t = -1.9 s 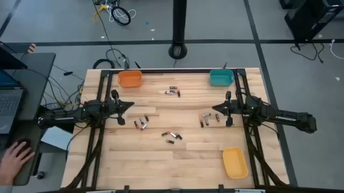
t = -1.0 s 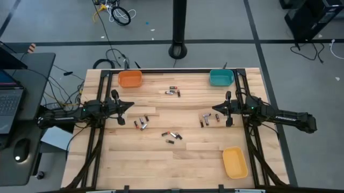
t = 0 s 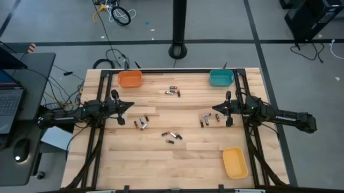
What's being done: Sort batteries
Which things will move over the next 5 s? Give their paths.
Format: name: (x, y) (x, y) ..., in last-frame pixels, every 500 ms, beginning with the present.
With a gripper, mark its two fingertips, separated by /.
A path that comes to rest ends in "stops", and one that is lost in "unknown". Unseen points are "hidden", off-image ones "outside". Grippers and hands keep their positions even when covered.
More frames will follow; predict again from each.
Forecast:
robot's left gripper: (134, 104)/(135, 104) (134, 103)/(134, 103) (136, 107)/(136, 108) (148, 117)/(148, 117) (163, 126)/(163, 127) (171, 135)/(171, 136) (169, 138)/(168, 142) (170, 139)/(169, 144) (170, 139)/(169, 142) (171, 139)/(171, 140) (163, 112)/(163, 113)

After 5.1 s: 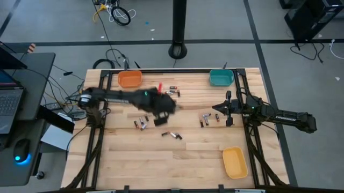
robot's left gripper: (158, 104)/(158, 105) (139, 74)/(140, 75) (141, 71)/(142, 72) (133, 78)/(134, 79) (129, 79)/(130, 79) (131, 80)/(132, 80) (132, 79)/(135, 80) (133, 72)/(134, 73) (148, 77)/(148, 77) (151, 88)/(151, 89) (150, 88)/(150, 88)

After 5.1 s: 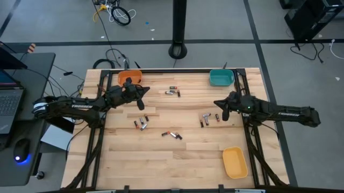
robot's left gripper: (150, 88)/(150, 88) (150, 86)/(150, 86) (150, 86)/(150, 86) (152, 91)/(152, 91) (155, 93)/(155, 93) stops
robot's right gripper: (214, 103)/(214, 103) (219, 111)/(220, 111) (217, 119)/(220, 117) (217, 120)/(221, 118) (218, 120)/(220, 118) (219, 119)/(221, 118) (217, 95)/(219, 94) (219, 82)/(221, 82) (221, 84)/(223, 83) (221, 84)/(224, 83) (221, 80)/(222, 79)

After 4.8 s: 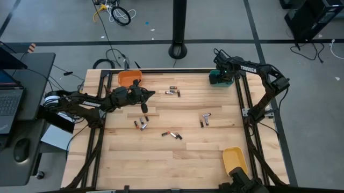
robot's right gripper: (220, 83)/(222, 83) (215, 82)/(215, 82) (198, 105)/(198, 105) (185, 104)/(186, 102) (177, 101)/(180, 96) (180, 100)/(180, 100) (181, 101)/(181, 101) (182, 100)/(182, 100) (180, 101)/(180, 101) (184, 98)/(184, 98) (184, 99)/(184, 99)

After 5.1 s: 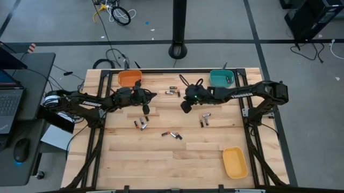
robot's right gripper: (184, 98)/(184, 98) (185, 95)/(185, 95) (191, 105)/(191, 104) (196, 111)/(196, 110) (191, 119)/(191, 119) (209, 116)/(209, 113) (209, 116)/(209, 112) (209, 117)/(209, 114) (208, 113)/(208, 112) (216, 137)/(217, 136) (230, 165)/(232, 164)

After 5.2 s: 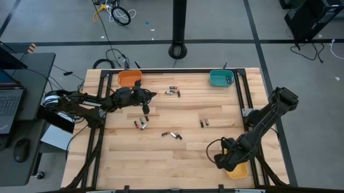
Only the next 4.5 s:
robot's left gripper: (157, 94)/(157, 94) (157, 94)/(157, 94) (157, 94)/(157, 94) (157, 93)/(157, 94) (157, 94)/(157, 94) (153, 102)/(153, 102) (145, 115)/(145, 115) (147, 116)/(145, 120) (148, 115)/(145, 120) (147, 117)/(146, 118)
robot's right gripper: (231, 164)/(233, 164) (230, 162)/(232, 161) (232, 161)/(234, 160) (230, 165)/(235, 164) (218, 139)/(218, 138) (191, 117)/(191, 117) (189, 114)/(189, 114) stops

